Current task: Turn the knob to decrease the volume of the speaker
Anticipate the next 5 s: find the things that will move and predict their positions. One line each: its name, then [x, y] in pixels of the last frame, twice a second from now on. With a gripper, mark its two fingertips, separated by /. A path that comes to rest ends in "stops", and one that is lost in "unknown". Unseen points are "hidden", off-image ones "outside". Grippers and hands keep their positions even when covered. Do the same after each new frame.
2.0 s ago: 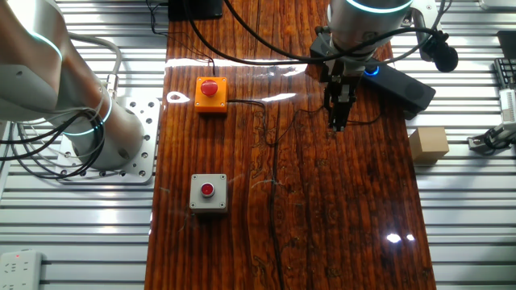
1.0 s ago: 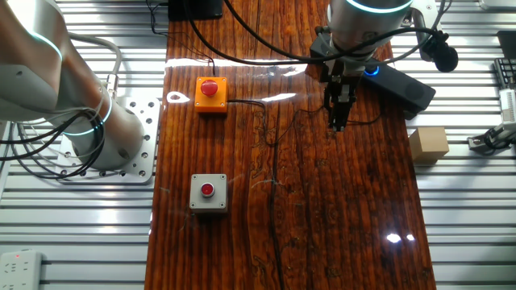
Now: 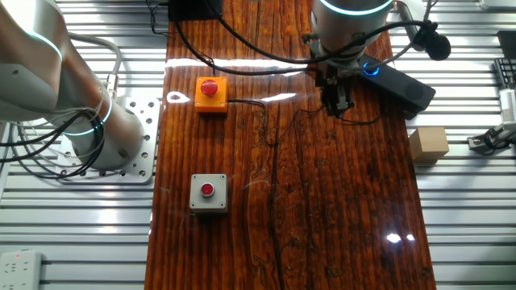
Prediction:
gripper: [328, 100]/[332, 115] [330, 107]/[330, 107] [330, 107]/[330, 107] [330, 107]/[330, 107] [330, 107]/[330, 107] [330, 107]/[330, 107] [330, 107]/[330, 107] [330, 107]/[330, 107] [331, 107]/[331, 107] [333, 106]/[333, 106] [339, 106]/[339, 106]

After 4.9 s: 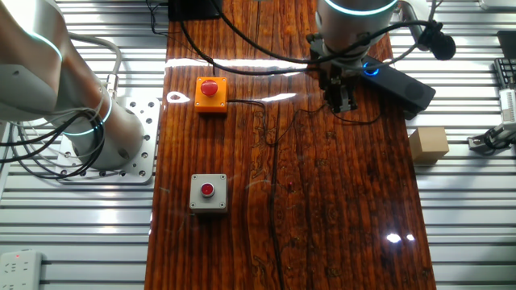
gripper: [332, 107]/[332, 107] [356, 100]/[356, 100] [372, 66]/[372, 66] [377, 55]/[377, 55] [377, 56]/[377, 56] [376, 60]/[376, 60] [374, 63]/[374, 63] stops

